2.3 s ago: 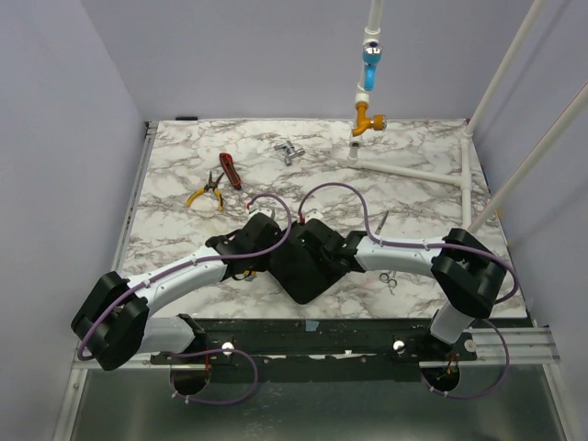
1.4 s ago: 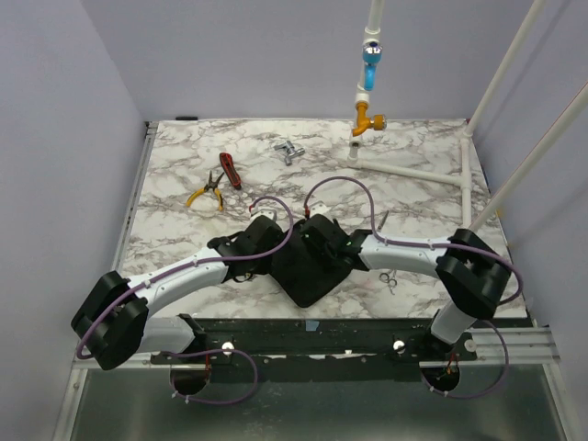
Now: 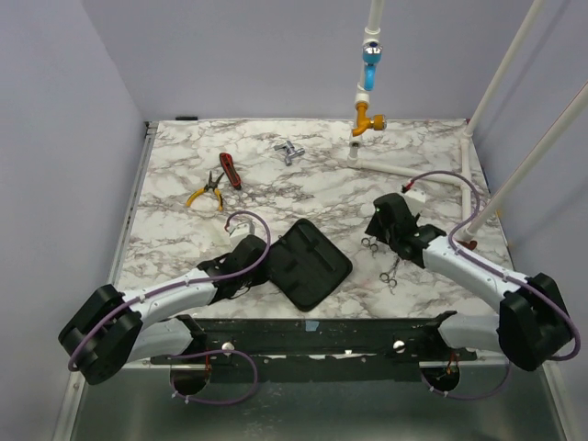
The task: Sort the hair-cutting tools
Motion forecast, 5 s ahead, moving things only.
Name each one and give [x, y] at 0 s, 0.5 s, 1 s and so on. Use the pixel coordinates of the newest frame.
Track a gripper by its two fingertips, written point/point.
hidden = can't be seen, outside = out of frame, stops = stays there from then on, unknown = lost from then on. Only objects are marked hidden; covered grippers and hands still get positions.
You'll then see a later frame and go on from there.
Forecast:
silver thinning shears: [377, 231] [377, 231] [377, 231] [379, 227] [341, 264] [325, 286] [318, 301] [316, 307] [309, 304] [300, 296] [298, 293]
robot's right gripper: [371, 225]/[390, 233] [374, 225]/[387, 230] [377, 226]/[380, 227] [381, 223]/[383, 223] [330, 259]/[331, 258] [321, 280]/[323, 279] [313, 300]/[314, 299] [314, 306]/[315, 304] [305, 302]/[306, 301] [295, 291]/[296, 290] [300, 292]/[308, 284]

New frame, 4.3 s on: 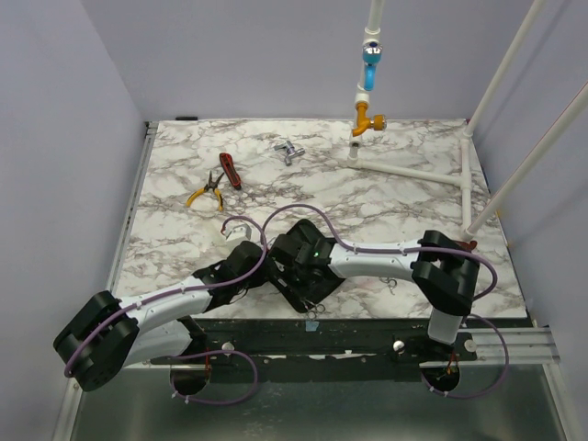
black zip case: [306, 265] [306, 265] [306, 265] [306, 265] [305, 265] [304, 265] [305, 266] [309, 266] [309, 261] [305, 254] [307, 252]
silver thinning shears: [301, 297] [299, 293] [297, 294] [296, 294] [295, 293] [295, 293] [298, 294] [304, 295] [312, 289] [317, 282] [321, 279]
robot's left gripper: [267, 272]/[267, 272] [267, 272]/[267, 272] [267, 272]/[267, 272] [267, 272]/[267, 272] [268, 273]/[268, 273] [252, 266]/[272, 262] [257, 246]/[275, 243] [269, 252]/[275, 252] [272, 259]/[277, 258] [265, 264]/[276, 262] [264, 265]/[277, 263]
robot's right gripper: [298, 295]/[299, 294] [294, 290]/[302, 282] [307, 302]/[314, 295] [303, 296]/[306, 294] [293, 294]/[306, 286] [315, 278]/[333, 273] [329, 286]/[348, 285] [335, 273]/[351, 274] [342, 253]/[351, 253] [324, 234]/[342, 233] [340, 266]/[356, 266]

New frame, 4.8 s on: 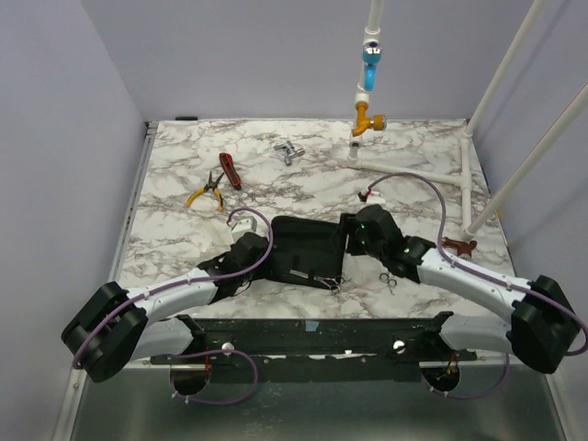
silver thinning shears: [320, 279] [322, 278] [326, 276] [326, 276] [325, 276] [324, 275] [320, 274] [316, 274] [310, 274] stops
robot's right gripper: [332, 239]/[350, 239] [337, 266]/[351, 266] [331, 255]/[347, 254] [337, 272]/[351, 271] [335, 273]/[346, 272] [334, 273]/[341, 272] [333, 273]/[337, 272] [332, 273]/[335, 273] [328, 272]/[330, 271] [320, 271]/[322, 270] [326, 272]/[327, 272]

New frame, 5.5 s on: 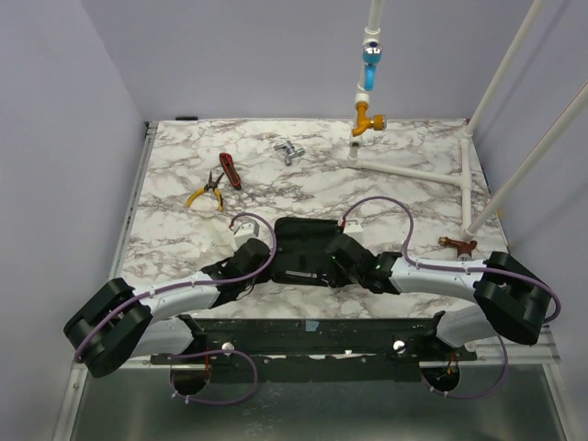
robot's left gripper: [272, 267]/[272, 267] [272, 269]/[272, 269] [272, 269]/[272, 269] [272, 270]/[272, 270] [272, 270]/[272, 270] [272, 270]/[272, 270] [272, 272]/[272, 272] [274, 272]/[274, 272] [276, 272]/[276, 272] [262, 266]/[282, 263] [272, 263]/[288, 261]
robot's right gripper: [330, 273]/[338, 272] [327, 280]/[339, 278] [321, 286]/[333, 285] [324, 274]/[337, 273] [314, 269]/[326, 267] [315, 281]/[327, 280] [323, 267]/[335, 268] [327, 268]/[344, 269] [325, 269]/[342, 269] [346, 249]/[365, 253] [337, 251]/[355, 253]

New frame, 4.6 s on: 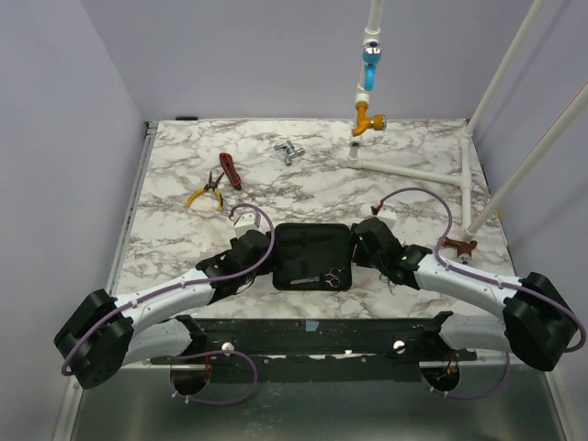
black zip case: [312, 256] [312, 256] [311, 246] [306, 247] [304, 248] [304, 247] [303, 246] [299, 251] stops
silver thinning shears: [319, 279] [319, 279] [326, 259] [325, 260] [324, 257] [324, 247] [324, 238] [320, 241] stops
silver hair scissors: [393, 267] [393, 267] [393, 267] [393, 267] [393, 267] [393, 267] [393, 267] [393, 267] [393, 267] [382, 263] [369, 257]
robot's left gripper: [263, 259]/[284, 256] [274, 263]/[289, 262] [280, 271]/[293, 270] [248, 262]/[277, 257] [257, 226]/[284, 221] [272, 235]/[282, 234] [272, 260]/[273, 260] [268, 268]/[268, 268] stops
robot's right gripper: [344, 250]/[362, 253] [333, 248]/[351, 250] [312, 219]/[331, 220] [327, 222]/[348, 225] [335, 260]/[353, 265] [331, 266]/[347, 273] [317, 244]/[334, 250] [357, 234]/[377, 241] [388, 257]/[404, 266] [383, 254]/[387, 256] [365, 252]/[371, 254]

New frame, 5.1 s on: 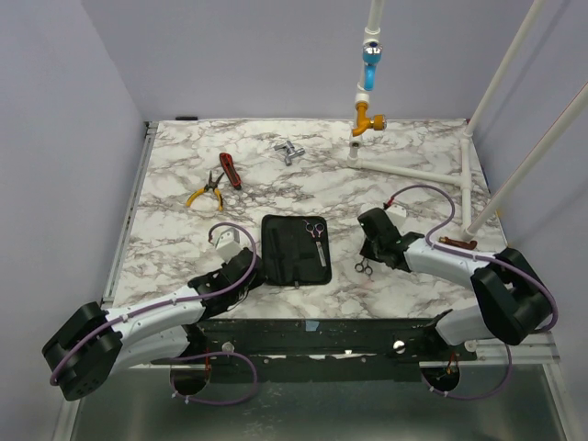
silver hair scissors: [367, 256] [364, 255] [363, 255] [360, 255] [337, 267] [325, 283] [317, 287] [311, 283] [309, 270] [307, 266] [306, 265]
robot's right gripper: [364, 250]/[368, 252] [355, 248]/[366, 251] [359, 253]/[365, 253] [359, 252]/[360, 252] [343, 260]/[344, 260] [325, 281]/[325, 281] [318, 285]/[319, 285] [312, 279]/[313, 279] [311, 267]/[312, 267] [305, 262]/[312, 261] [310, 269]/[319, 267]

